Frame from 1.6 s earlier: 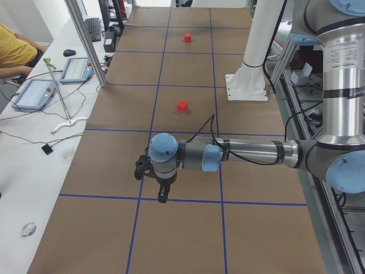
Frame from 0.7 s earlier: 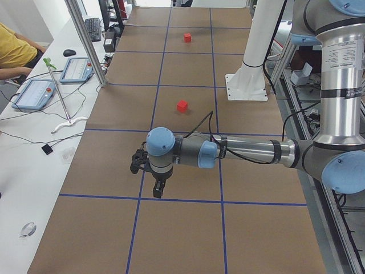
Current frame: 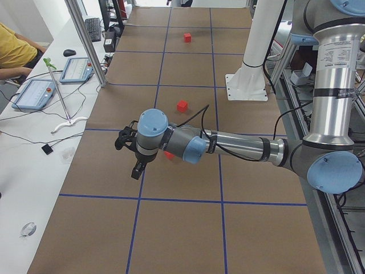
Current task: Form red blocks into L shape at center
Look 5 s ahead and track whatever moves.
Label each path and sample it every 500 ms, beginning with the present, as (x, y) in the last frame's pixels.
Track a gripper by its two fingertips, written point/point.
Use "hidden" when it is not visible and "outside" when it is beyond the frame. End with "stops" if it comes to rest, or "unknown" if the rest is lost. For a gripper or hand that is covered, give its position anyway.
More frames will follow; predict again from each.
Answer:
red cube: (188, 38) (188, 38) (188, 38) (188, 38) (188, 38) (188, 38) (188, 38) (188, 38) (187, 39) (181, 42) (177, 53)
robot's left gripper: (137, 175)/(148, 157) (134, 168)/(145, 151) (134, 167)/(146, 150) stops
robot's right gripper: (167, 5)/(164, 0) (169, 14)/(166, 10) (177, 27)/(175, 23) (185, 31)/(183, 26) (188, 35)/(185, 30) (188, 37)/(186, 32) (188, 38)/(186, 33) (189, 39)/(186, 34) (188, 40)/(186, 37) (182, 42)/(180, 39) (175, 51)/(174, 48)

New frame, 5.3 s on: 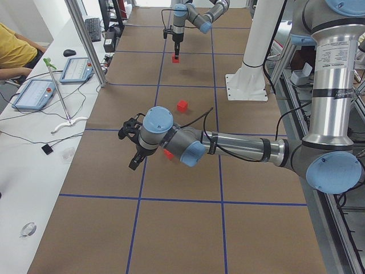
red cube: (176, 59) (182, 69) (188, 79) (189, 82) (189, 83) (190, 84) (190, 84) (190, 84) (190, 84) hidden hidden
robot's left gripper: (135, 166)/(147, 150) (135, 167)/(147, 151) (135, 168)/(147, 152) (135, 169)/(147, 152) (135, 169)/(147, 152) (135, 169)/(147, 152) (134, 166)/(146, 150) (141, 140)/(152, 126) (158, 118)/(165, 105) (171, 109)/(177, 98) (177, 108)/(182, 98)
robot's right gripper: (176, 58)/(176, 55) (184, 72)/(184, 68) (189, 81)/(189, 76) (190, 84)/(190, 79) (190, 84)/(190, 80) (190, 85)/(190, 78) (186, 81)/(186, 73) (171, 61)/(172, 54) (166, 42)/(165, 35) (168, 27)/(165, 21) (169, 24)/(166, 19)

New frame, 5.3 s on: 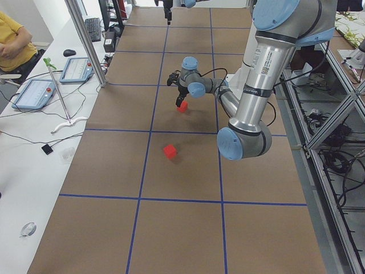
red cube: (182, 106) (182, 106) (183, 106) (182, 99) (180, 87) (179, 83) (179, 81) (182, 82) stops
robot's left gripper: (178, 107)/(184, 97) (178, 108)/(183, 99) (180, 109)/(184, 102) (182, 103)/(185, 98) (180, 89)/(181, 84) (177, 83)/(177, 78) (180, 83)/(180, 78) stops

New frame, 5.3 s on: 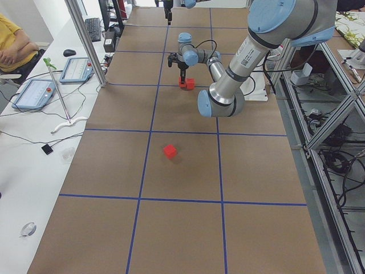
robot's left gripper: (182, 84)/(182, 79) (183, 85)/(183, 80) (183, 85)/(183, 80) (184, 85)/(184, 81) (183, 85)/(184, 80) (183, 86)/(184, 80) (182, 86)/(183, 77) (178, 83)/(180, 75) (175, 90)/(179, 81) (172, 93)/(176, 83) (166, 92)/(171, 83)
robot's right gripper: (169, 25)/(167, 19) (169, 25)/(167, 19) (169, 25)/(167, 19) (169, 25)/(167, 19) (169, 25)/(167, 19) (169, 25)/(166, 19) (169, 25)/(166, 19) (169, 25)/(166, 19) (168, 24)/(166, 19) (165, 20)/(163, 13) (164, 18)/(162, 11)

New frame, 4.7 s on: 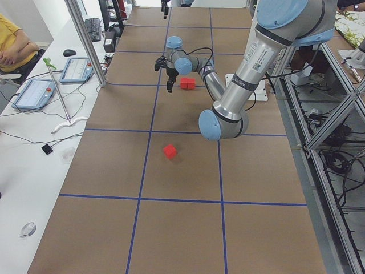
robot's left gripper: (170, 93)/(174, 83) (165, 93)/(170, 83) (166, 98)/(172, 89) (164, 113)/(172, 103) (166, 125)/(175, 114) (164, 130)/(171, 118) (162, 137)/(169, 125) (159, 142)/(170, 132) (160, 149)/(173, 142) (162, 153)/(175, 145) (165, 153)/(178, 145)

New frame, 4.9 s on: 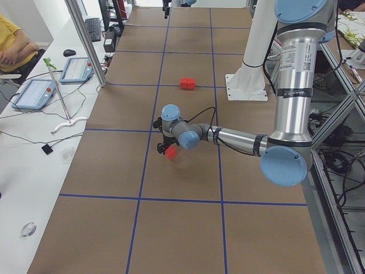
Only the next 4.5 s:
red cube: (171, 152) (172, 152) (175, 149) (173, 137) (168, 119) (167, 104) (175, 86) (173, 83) (177, 85) (182, 87)
robot's left gripper: (164, 153)/(177, 146) (167, 154)/(179, 147) (169, 153)/(177, 148) (170, 140)/(178, 136) (163, 121)/(171, 117) (162, 107)/(170, 104) (171, 88)/(178, 87) (170, 85)/(177, 85) (174, 87)/(181, 88) (178, 89)/(185, 89)

